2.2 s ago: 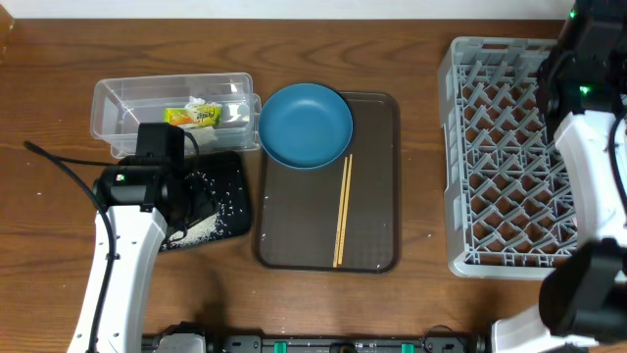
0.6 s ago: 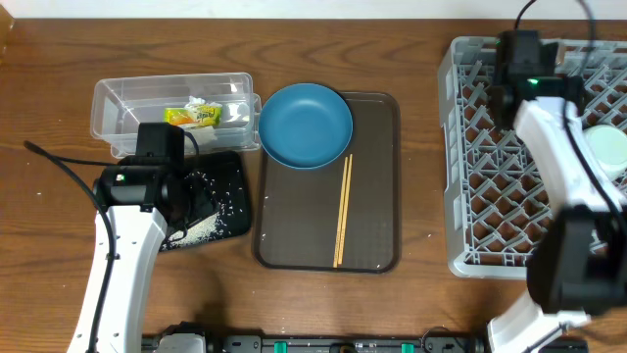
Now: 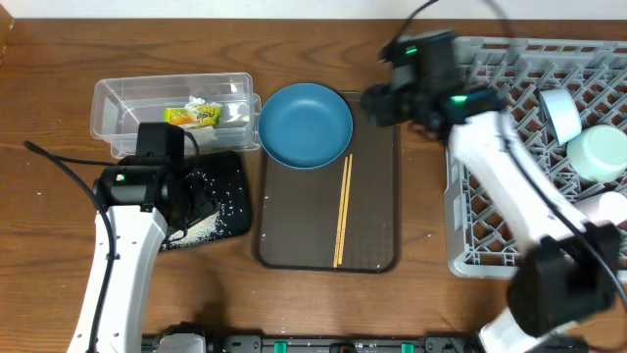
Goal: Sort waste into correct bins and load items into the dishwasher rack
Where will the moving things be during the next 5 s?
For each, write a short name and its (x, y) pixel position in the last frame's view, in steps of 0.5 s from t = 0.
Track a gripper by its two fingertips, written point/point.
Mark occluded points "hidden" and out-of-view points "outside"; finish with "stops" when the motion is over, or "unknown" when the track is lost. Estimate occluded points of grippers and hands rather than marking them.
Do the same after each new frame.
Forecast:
blue plate: (306, 126) (304, 135) (320, 122) (386, 83) (544, 31) (575, 63) (563, 68) (549, 70) (529, 76) stops
robot's right gripper: (359, 107)/(386, 102) (349, 137)/(354, 137) (359, 133)/(359, 133) (426, 67)/(426, 67) (593, 32)/(593, 32) (587, 53)/(587, 53) (576, 56)/(576, 56) (549, 78)/(557, 75) (525, 99)/(548, 92) (472, 98)/(513, 89) (367, 151)/(394, 142)

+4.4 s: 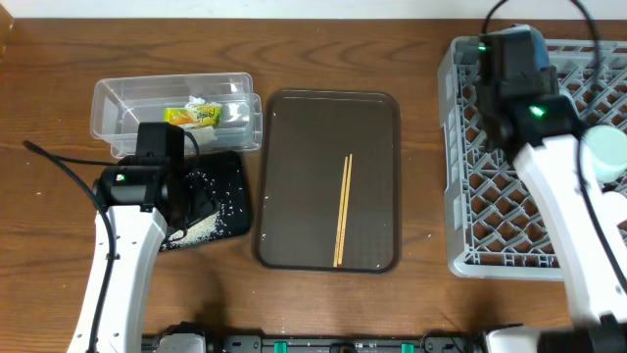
wooden chopstick: (346, 209) (346, 209) (346, 209) (352, 210) (359, 212) (363, 212) (362, 210) (425, 148) (478, 176) (469, 186) hidden
wooden chopstick: (341, 212) (341, 212) (341, 212) (341, 212) (341, 212) (337, 212) (328, 212) stops
robot's right gripper: (498, 92)/(539, 84) (389, 138)/(419, 128) (338, 194)/(365, 187) (344, 209)/(365, 205) (347, 212)/(367, 209) (358, 213)/(359, 213) (366, 209)/(366, 209) (431, 153)/(431, 153) (478, 173)/(478, 173) (465, 182)/(486, 181) (407, 137)/(426, 133)

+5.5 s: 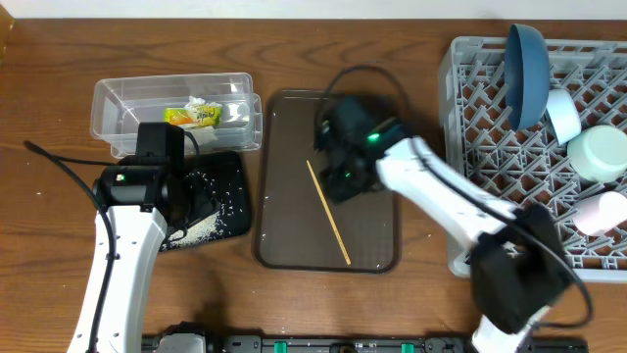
wooden chopstick: (328, 212) (333, 212) (363, 184) (436, 144) (478, 154) hidden hidden hidden hidden hidden hidden
robot's left gripper: (170, 227)/(205, 206) (170, 227)/(205, 206) (170, 227)/(205, 206) (170, 227)/(205, 206) (170, 227)/(205, 206) (170, 227)/(205, 206) (187, 214)/(224, 202) (209, 225)/(248, 222) (204, 218)/(244, 216) (180, 217)/(236, 217) (179, 217)/(235, 216)
robot's right gripper: (328, 195)/(346, 186) (333, 220)/(337, 217) (371, 198)/(371, 198) (440, 144)/(440, 144) (477, 161)/(477, 161) (467, 168)/(483, 168) (454, 150)/(471, 150) (477, 153)/(499, 158) (480, 176)/(513, 182) (472, 206)/(524, 217) (468, 222)/(520, 234)

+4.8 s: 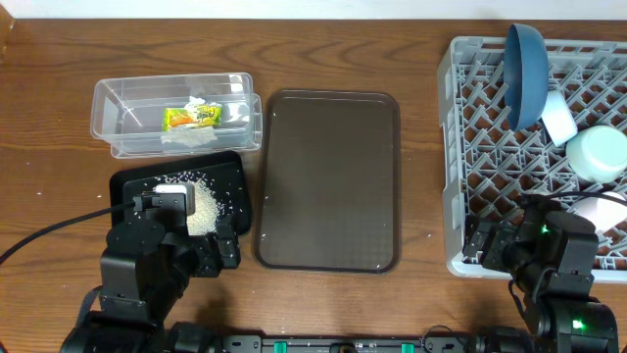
robot's left gripper: (179, 217)/(235, 216) (179, 217)/(235, 216) (179, 217)/(235, 216) (180, 217)/(235, 217) (180, 217)/(235, 217) (180, 217)/(235, 217) (180, 217)/(235, 217) (177, 221)/(232, 220) (177, 231)/(227, 226) (179, 202)/(228, 199) (180, 203)/(229, 200)
robot's right gripper: (469, 219)/(521, 231) (468, 222)/(520, 234) (468, 221)/(522, 228) (463, 201)/(516, 203) (455, 204)/(510, 198) stops

